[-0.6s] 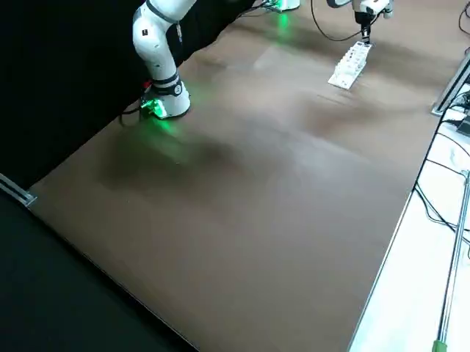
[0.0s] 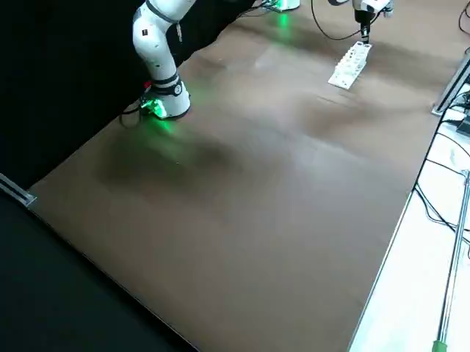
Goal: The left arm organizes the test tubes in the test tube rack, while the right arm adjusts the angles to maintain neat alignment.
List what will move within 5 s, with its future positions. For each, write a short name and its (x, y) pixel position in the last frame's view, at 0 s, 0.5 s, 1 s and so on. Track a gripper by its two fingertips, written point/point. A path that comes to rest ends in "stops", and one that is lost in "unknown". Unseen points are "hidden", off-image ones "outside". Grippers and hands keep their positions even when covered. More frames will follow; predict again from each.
black two-finger gripper: (365, 43)/(366, 40) (365, 43)/(367, 40) (365, 42)/(367, 39) (366, 41)/(367, 38) (368, 41)/(369, 38) (370, 41)/(371, 38) (369, 44)/(370, 40) (370, 42)/(371, 38) (371, 39)/(372, 35) (369, 30)/(371, 26) (360, 18)/(365, 13)

